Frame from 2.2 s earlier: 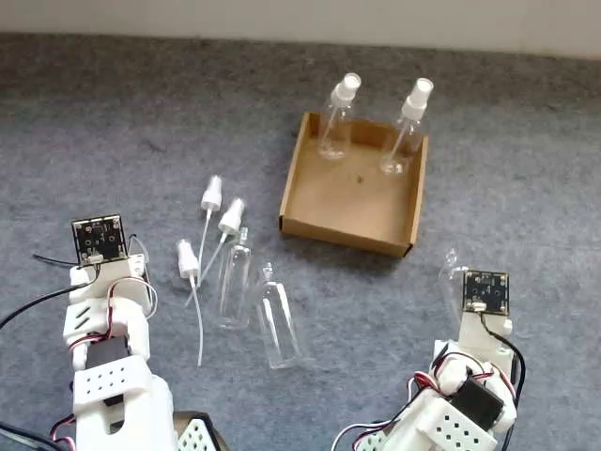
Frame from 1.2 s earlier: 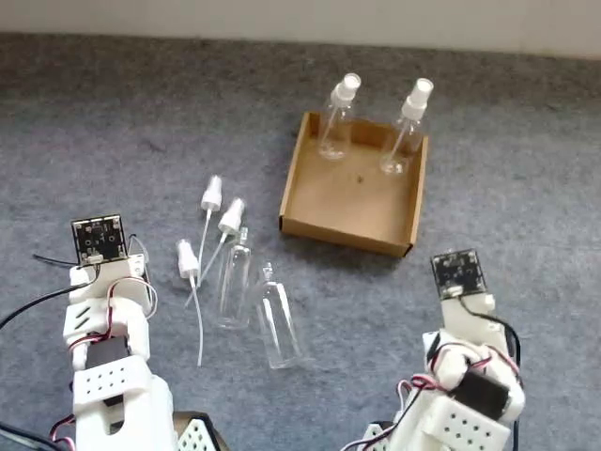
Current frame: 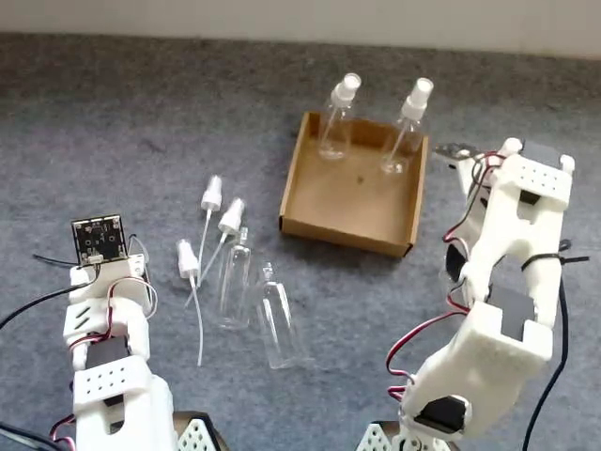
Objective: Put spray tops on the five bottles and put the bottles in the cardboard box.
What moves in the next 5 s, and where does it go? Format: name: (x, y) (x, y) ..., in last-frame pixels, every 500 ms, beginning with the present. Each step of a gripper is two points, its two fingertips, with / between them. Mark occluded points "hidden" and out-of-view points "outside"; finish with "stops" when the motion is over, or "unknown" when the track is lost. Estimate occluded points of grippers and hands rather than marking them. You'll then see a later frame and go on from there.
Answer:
right gripper: (448, 278)/(481, 269) (437, 286)/(477, 276) (434, 295)/(475, 288) (459, 269)/(502, 271) (485, 242)/(530, 255) (493, 240)/(535, 254) (500, 237)/(540, 249) (503, 232)/(543, 243) (502, 233)/(541, 243) (497, 243)/(536, 249) (497, 240)/(536, 247)

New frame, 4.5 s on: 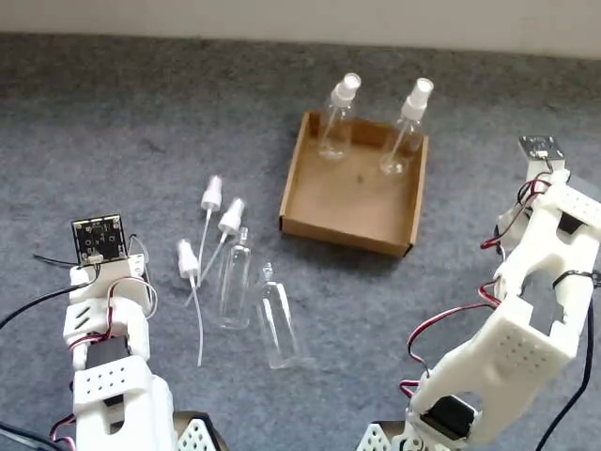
clear plastic bottle: hidden hidden hidden hidden hidden (391, 251) (380, 257) (380, 257) (365, 253) (327, 245) (298, 244)
white spray top with tube: (193, 291) (193, 291) (193, 291) (193, 291) (193, 291) (193, 291) (193, 291) (190, 292) (178, 267) (168, 200) (231, 129)
left gripper: (111, 246)/(122, 244) (111, 246)/(122, 244) (115, 244)/(129, 243) (130, 238)/(157, 237) (145, 232)/(185, 231) (155, 238)/(198, 238) (160, 255)/(195, 254) (170, 260)/(196, 260) (168, 230)/(187, 230) (154, 147)/(177, 149) (221, 55)/(256, 63)
right gripper: (497, 244)/(535, 250) (497, 240)/(536, 247) (486, 236)/(526, 243) (442, 234)/(483, 234) (399, 231)/(441, 225) (368, 239)/(409, 227) (359, 249)/(398, 235) (359, 249)/(398, 235) (342, 244)/(381, 229) (304, 237)/(341, 217) (275, 237)/(312, 212)

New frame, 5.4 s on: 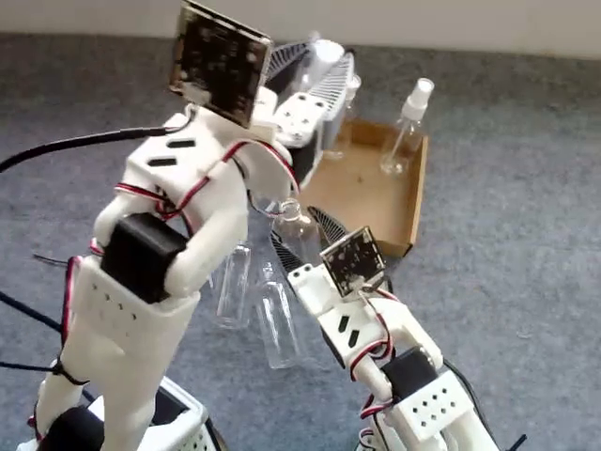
clear plastic bottle: (298, 241) (304, 244) (305, 250) (305, 253) (306, 253) (306, 254) (307, 255) (308, 256) (308, 256) (310, 252) (312, 245)
white spray top with tube: (305, 111) (326, 115) (329, 123) (332, 130) (334, 137) (335, 144) (320, 178) (305, 212) (305, 220) (303, 215) (309, 203)
left gripper: (314, 40)/(352, 52) (340, 47)/(374, 60) (344, 55)/(378, 68) (347, 63)/(381, 77) (348, 72)/(382, 85) (349, 82)/(382, 94) (324, 128)/(354, 139) (298, 174)/(327, 184) (295, 180)/(324, 191) (287, 170)/(319, 184) (282, 152)/(316, 166)
right gripper: (271, 231)/(309, 207) (279, 237)/(317, 211) (279, 243)/(317, 217) (280, 246)/(318, 221) (280, 247)/(318, 222) (280, 248)/(319, 223) (282, 249)/(320, 222) (284, 250)/(321, 222) (284, 252)/(319, 224) (285, 248)/(320, 215) (289, 234)/(325, 204)

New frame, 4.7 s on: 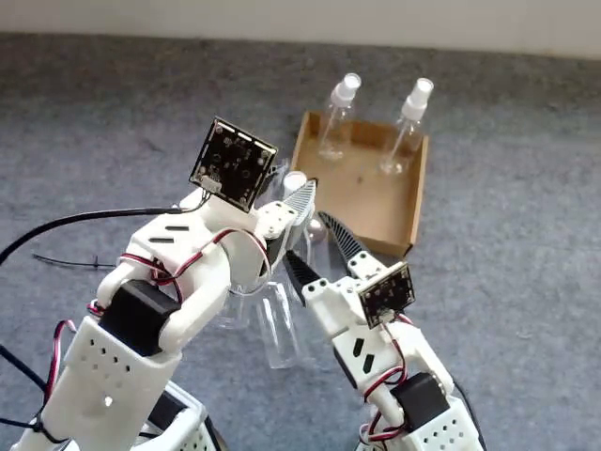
clear plastic bottle: (310, 251) (314, 241) (315, 241) (315, 241) (325, 229) (338, 201) (321, 168) (316, 167) (302, 176) (292, 185) (296, 191)
white spray top with tube: (302, 212) (313, 197) (314, 197) (314, 198) (330, 189) (347, 161) (323, 124) (315, 126) (296, 124) (281, 124) (284, 128)
left gripper: (284, 165)/(316, 179) (282, 143)/(316, 157) (284, 130)/(313, 146) (284, 139)/(310, 154) (225, 154)/(253, 164) (147, 191)/(172, 193) (148, 233)/(168, 235) (154, 235)/(177, 237) (184, 214)/(222, 225) (214, 197)/(263, 219) (246, 198)/(293, 238)
right gripper: (285, 247)/(319, 211) (291, 225)/(330, 198) (289, 221)/(330, 200) (289, 220)/(330, 200) (302, 209)/(345, 190) (317, 178)/(364, 162) (298, 144)/(340, 130) (292, 144)/(331, 131) (276, 148)/(316, 135) (263, 153)/(306, 139) (266, 159)/(309, 145)

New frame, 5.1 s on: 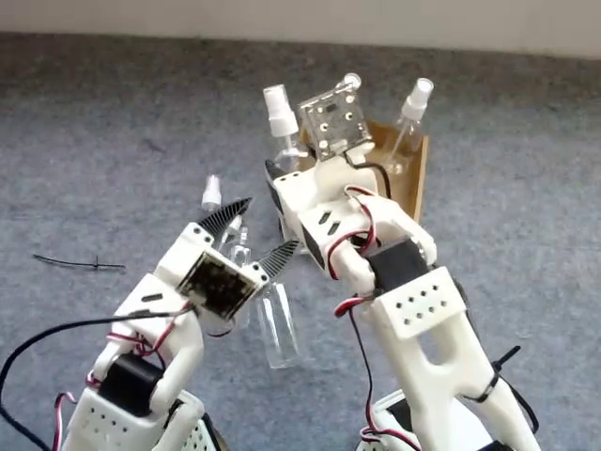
clear plastic bottle: (297, 193) (295, 186) (319, 150) (318, 172) (316, 172) (316, 168) (319, 165) hidden hidden (324, 165) (324, 165)
white spray top with tube: (285, 129) (304, 139) (334, 114) (329, 142) (322, 143) (322, 141) (329, 143) hidden hidden (329, 143) (329, 143)
left gripper: (253, 198)/(299, 241) (254, 195)/(300, 233) (222, 204)/(269, 228) (208, 197)/(237, 205) (206, 195)/(231, 200) (206, 195)/(231, 200) (206, 195)/(231, 200) (206, 195)/(231, 200) (206, 195)/(231, 200) (206, 195)/(231, 200) (156, 201)/(190, 205)
right gripper: (267, 161)/(310, 146) (275, 160)/(323, 143) (306, 123)/(347, 117) (305, 147)/(343, 142) (300, 150)/(338, 142) (299, 147)/(337, 140) (302, 144)/(344, 136) (302, 138)/(353, 128) (303, 131)/(362, 120) (309, 97)/(371, 86) (282, 155)/(333, 135)

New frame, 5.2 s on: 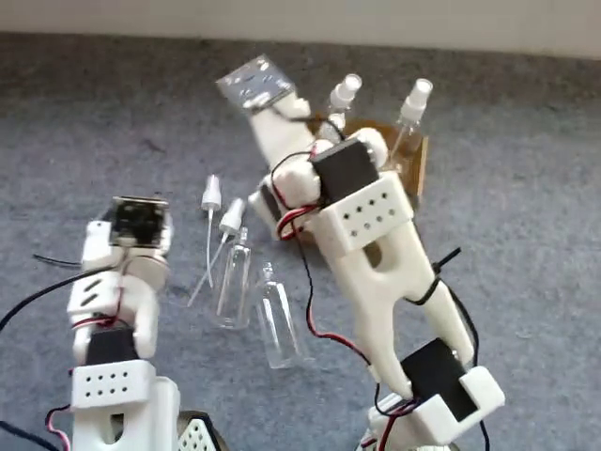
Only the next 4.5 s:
clear plastic bottle: (278, 319) (278, 319) hidden hidden hidden (470, 325) (475, 308) hidden hidden (521, 374)
white spray top with tube: (210, 221) (210, 221) (210, 221) (210, 221) (210, 221) (210, 221) (204, 222) (193, 226) (180, 232) (180, 248)
left gripper: (122, 205)/(163, 209) (74, 208)/(110, 211) (60, 206)/(99, 211) (69, 202)/(116, 208) (79, 197)/(134, 206) (143, 191)/(191, 200) (192, 190)/(223, 196) (193, 194)/(213, 198) (182, 199)/(201, 202) (179, 216)/(198, 219)
right gripper: (263, 205)/(305, 179) (238, 265)/(280, 238) (264, 292)/(305, 267) (323, 296)/(362, 276) (382, 301)/(419, 286) (434, 301)/(471, 294) (461, 281)/(499, 280) (463, 277)/(501, 274) (468, 281)/(506, 277) (506, 306)/(537, 287)

